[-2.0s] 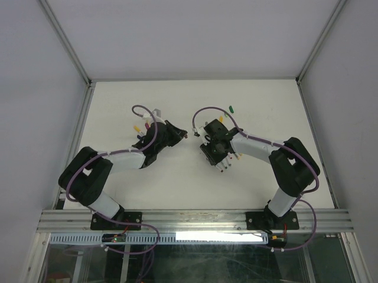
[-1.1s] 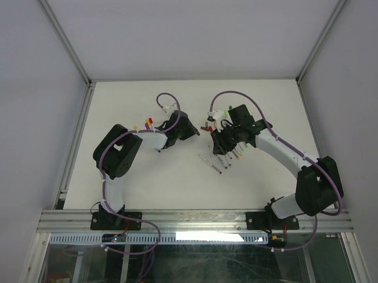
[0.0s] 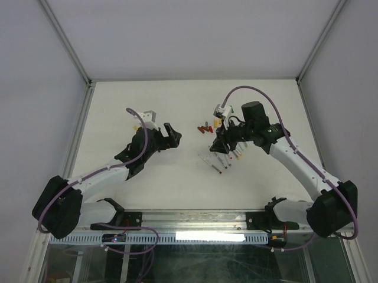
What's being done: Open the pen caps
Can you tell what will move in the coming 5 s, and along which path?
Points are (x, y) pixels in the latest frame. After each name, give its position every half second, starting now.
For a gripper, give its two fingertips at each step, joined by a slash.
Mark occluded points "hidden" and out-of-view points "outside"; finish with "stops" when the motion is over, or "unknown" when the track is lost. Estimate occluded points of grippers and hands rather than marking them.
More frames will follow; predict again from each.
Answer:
white pen body with blue end: (149, 144) hidden hidden hidden hidden hidden hidden (139, 156) (141, 157) (146, 161) (165, 168)
robot's left gripper: (163, 136)/(180, 134) (152, 143)/(169, 139) (150, 153)/(166, 142) (152, 149)/(158, 145) (153, 151)/(157, 149) (150, 155)/(153, 154) (142, 166)/(148, 163) (134, 160)/(142, 155) (140, 156)/(141, 155) (144, 162)/(145, 162) (164, 166)/(164, 166)
robot's right gripper: (210, 149)/(213, 144) (203, 154)/(206, 145) (204, 153)/(207, 144) (204, 154)/(208, 144) (205, 154)/(208, 144) (205, 153)/(208, 143) (205, 153)/(208, 143) (205, 153)/(208, 143) (205, 153)/(208, 143) (200, 161)/(202, 154) (188, 170)/(191, 165)

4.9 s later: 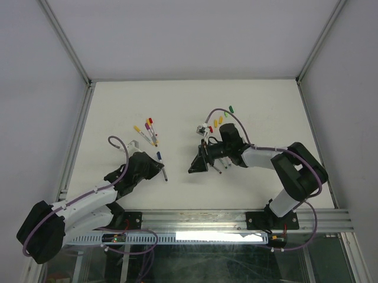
white pen body with blue end: (163, 167) (175, 170) (181, 168) (182, 165) (183, 162) (185, 147) (199, 142) stops
blue pen cap: (159, 156) (171, 159) (177, 156) (176, 153) (176, 150) (176, 135) (190, 130) (190, 131) stops
robot's left gripper: (162, 166)/(162, 165) (174, 168)/(174, 168) (179, 166)/(180, 165) (180, 163)/(181, 162) (176, 163)/(182, 156) (165, 145)/(173, 148) (169, 142)/(179, 150) (171, 142)/(179, 150) (171, 141)/(178, 147) (180, 141)/(186, 145) (186, 136)/(191, 138)
robot's right gripper: (188, 171)/(191, 165) (182, 174)/(187, 171) (179, 172)/(184, 171) (182, 174)/(183, 174) (183, 172)/(184, 172) (188, 156)/(188, 156) (202, 153)/(202, 153) (202, 154)/(202, 154) stops

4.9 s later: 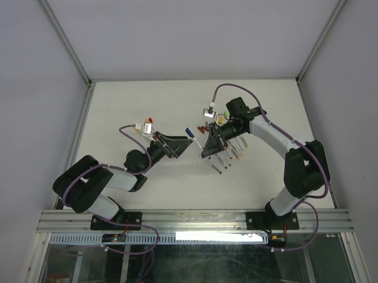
white pen body with blue end: (199, 144) (197, 148) (199, 153) (201, 156) (201, 155) (198, 155) (197, 159) (199, 166) (203, 166) (210, 161) (211, 161)
robot's left gripper: (186, 136)/(191, 139) (191, 134)/(192, 134) (192, 135)/(192, 135) (199, 145)/(200, 145) (197, 140)/(197, 140) (192, 137)/(192, 138) (162, 111)/(163, 111) (157, 124)/(158, 124) (158, 131)/(158, 130) (158, 133)/(159, 132) (159, 134)/(160, 133)
robot's right gripper: (202, 156)/(202, 156) (201, 159)/(201, 158) (201, 159)/(201, 159) (197, 159)/(198, 156) (195, 158)/(196, 156) (193, 154)/(193, 154) (192, 161)/(192, 161) (195, 171)/(195, 170) (202, 167)/(202, 167) (209, 162)/(210, 162) (209, 164)/(210, 163)

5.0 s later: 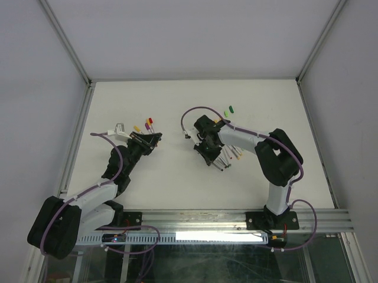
robot's left gripper: (160, 134)/(160, 133) (163, 138)/(163, 137) (169, 140)/(170, 139) (178, 140)/(179, 139) (189, 139)/(191, 138) (187, 138)/(191, 136) (184, 136)/(190, 133) (160, 139)/(179, 135) (138, 138)/(156, 130) (137, 141)/(147, 136) (137, 140)/(143, 136)
robot's right gripper: (209, 164)/(210, 163) (209, 163)/(211, 161) (208, 163)/(211, 160) (207, 158)/(209, 155) (208, 147)/(211, 144) stops

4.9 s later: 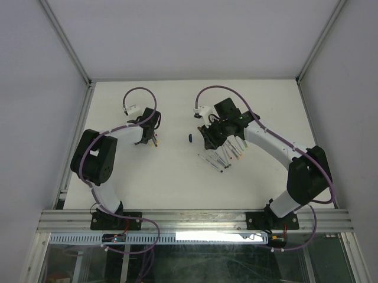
white pen body with yellow end: (143, 137) (140, 140) (140, 147) (154, 164) (164, 168) (173, 168) (179, 166) (181, 158) (186, 150) (193, 147) (193, 147)
yellow pen cap: hidden hidden hidden (153, 157) (159, 157) (167, 156) (173, 154) (174, 146) (177, 138) (184, 135) (184, 135)
robot's left gripper: (137, 139)/(144, 136) (140, 138)/(141, 138) (139, 148)/(140, 147) (153, 165)/(154, 164) (170, 169)/(171, 169) (176, 166)/(177, 165) (177, 166)/(178, 165) (169, 157)/(177, 153) (165, 141)/(174, 148) (181, 137)/(184, 149) (187, 136)/(188, 141)
robot's right gripper: (206, 147)/(209, 144) (204, 149)/(206, 146) (193, 161)/(196, 158) (185, 169)/(187, 165) (178, 174)/(182, 171) (177, 174)/(181, 172) (180, 175)/(180, 175) (183, 166)/(183, 166) (193, 156)/(193, 156) (197, 157)/(197, 157) (197, 157)/(197, 157)

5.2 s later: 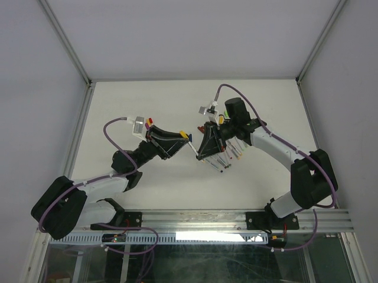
white pen body with yellow end: (193, 147) (194, 148) (197, 149) (197, 148) (192, 147) (190, 153) (198, 157) (205, 164) stops
yellow pen cap: (184, 135) (185, 134) (188, 134) (187, 135) (177, 128) (151, 111) (147, 126) (150, 139) (152, 144) (156, 146) (164, 148)
robot's left gripper: (187, 135)/(188, 138) (189, 135)/(189, 136) (192, 135)/(192, 136) (191, 136)/(191, 136) (187, 134)/(187, 134) (145, 99)/(146, 99) (150, 129)/(151, 129) (153, 141)/(153, 141) (155, 144)/(155, 144) (157, 146)/(157, 146) (167, 151)/(167, 151)
robot's right gripper: (197, 157)/(197, 157) (199, 161)/(195, 157) (196, 160)/(194, 154) (193, 155)/(193, 150) (191, 152)/(191, 152) (188, 162)/(188, 161) (198, 165)/(198, 165) (207, 170)/(207, 170) (209, 170)/(209, 168) stops

